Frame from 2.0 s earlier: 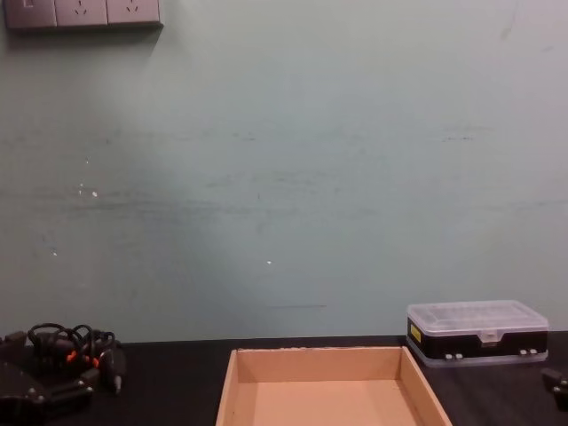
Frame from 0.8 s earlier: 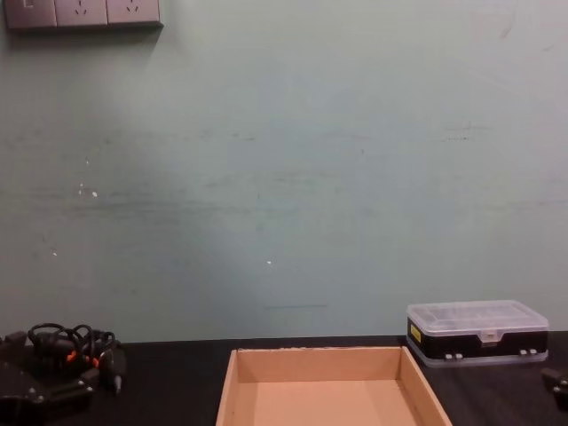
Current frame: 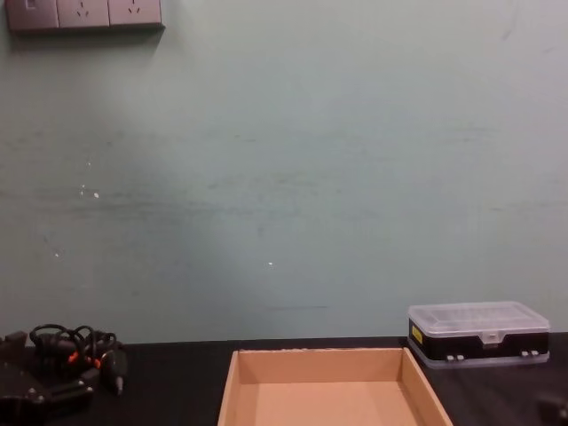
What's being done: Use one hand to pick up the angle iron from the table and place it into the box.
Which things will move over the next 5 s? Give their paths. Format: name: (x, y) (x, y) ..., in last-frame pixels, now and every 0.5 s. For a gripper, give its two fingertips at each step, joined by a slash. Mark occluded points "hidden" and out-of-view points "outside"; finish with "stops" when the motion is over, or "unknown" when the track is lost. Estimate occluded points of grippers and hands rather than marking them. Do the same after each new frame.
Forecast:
silver angle bracket: hidden hidden hidden hidden hidden hidden hidden hidden (468, 359) (414, 355) (377, 366)
robot's right gripper: (546, 409)/outside outside outside outside outside outside outside outside (480, 371)/(485, 367) (399, 336)/(404, 333) (362, 359)/(366, 357)

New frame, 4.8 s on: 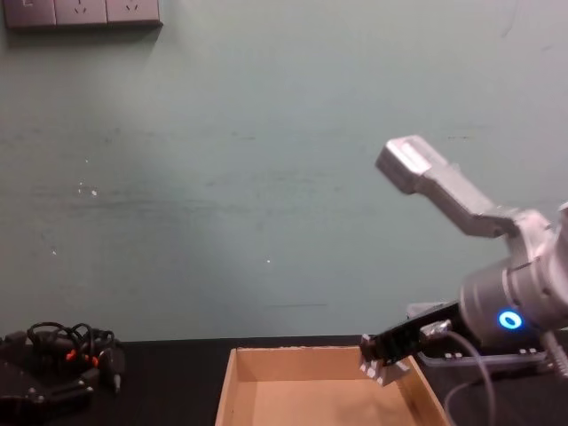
silver angle bracket: (381, 362) (371, 373) (364, 393) stops
robot's right gripper: (368, 350)/(373, 347) (356, 363)/(360, 361) (350, 367)/(365, 358) (337, 375)/(376, 352) (332, 378)/(382, 349) (340, 387)/(395, 356) (385, 411)/(448, 370) outside outside outside outside

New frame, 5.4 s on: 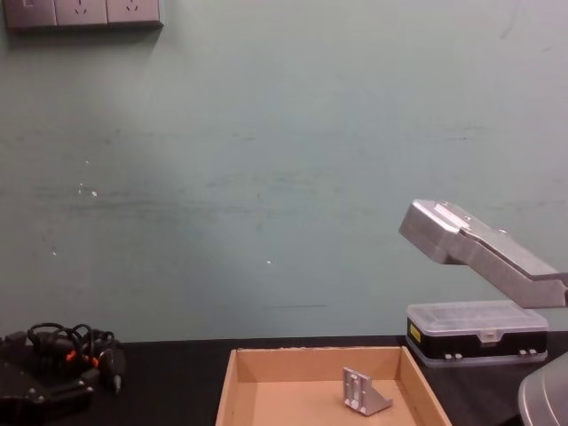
silver angle bracket: hidden hidden hidden hidden hidden (343, 363) (331, 374) (320, 384) (317, 396) (319, 403) (319, 404)
robot's right gripper: outside outside outside outside (366, 342)/(371, 341) (361, 342)/(365, 340) (332, 355)/(336, 353) (323, 362)/(327, 360) (330, 369)/(334, 367) (321, 374)/(338, 363) (307, 383)/(349, 356)

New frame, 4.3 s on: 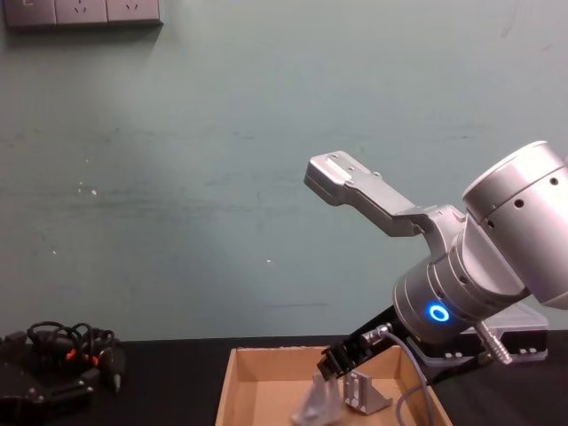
robot's right gripper: (327, 370)/(335, 365) (312, 380)/(344, 359) (301, 383)/(355, 349) (324, 383)/(380, 345) outside outside outside outside outside outside outside

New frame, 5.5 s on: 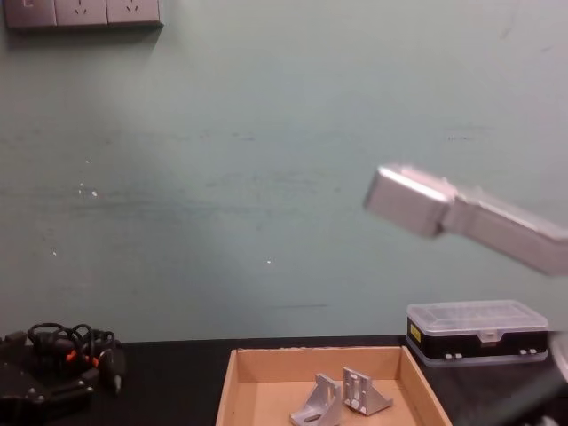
silver angle bracket: hidden (354, 394) (370, 396) (374, 406) (375, 406) (355, 419) stops
robot's right gripper: outside (340, 396)/(357, 383) (361, 391)/(378, 380) (366, 402)/(382, 391) (365, 401)/(382, 390) (356, 408)/(389, 385) (345, 407)/(397, 372) (346, 357)/(405, 325) (352, 343)/(415, 313) (354, 323)/(419, 294) (353, 324)/(418, 294)

